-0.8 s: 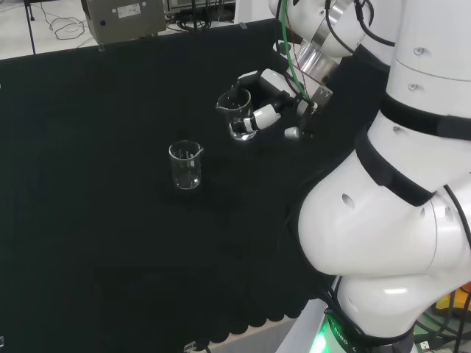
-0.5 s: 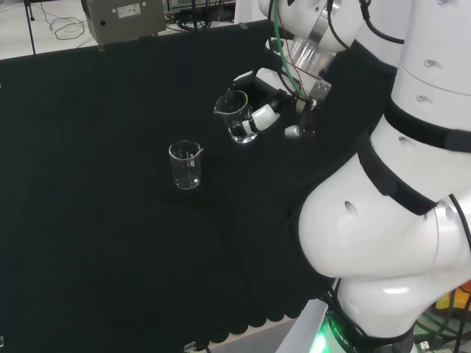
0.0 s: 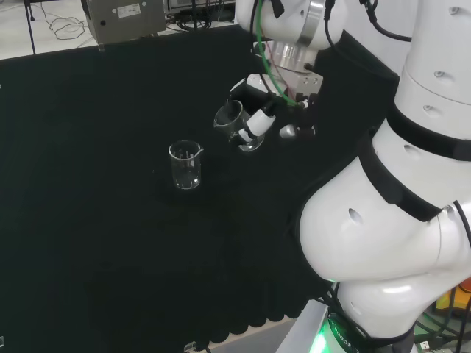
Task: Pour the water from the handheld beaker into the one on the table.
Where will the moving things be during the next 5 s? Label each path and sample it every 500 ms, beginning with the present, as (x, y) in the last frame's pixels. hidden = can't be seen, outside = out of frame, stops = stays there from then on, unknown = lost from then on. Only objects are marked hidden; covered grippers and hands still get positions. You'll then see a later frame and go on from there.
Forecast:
clear glass beaker: (240, 127) (226, 124) (221, 129) (218, 132) (218, 132) (216, 132) (214, 131) (213, 131) (212, 130) stops
robot's hand: (229, 128) (216, 126) (210, 132) (209, 136) (210, 137) (207, 137) (206, 137) (205, 137) (205, 136) (204, 136) (202, 137)

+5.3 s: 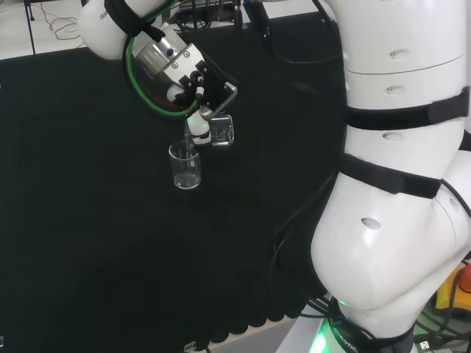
clear glass beaker: (208, 131) (206, 129) (205, 128) (203, 129) (201, 129) (199, 130) (199, 130) (200, 128) (201, 127) (201, 125) (202, 123)
robot's hand: (202, 137) (200, 136) (198, 134) (197, 134) (194, 136) (193, 136) (192, 136) (193, 132) stops

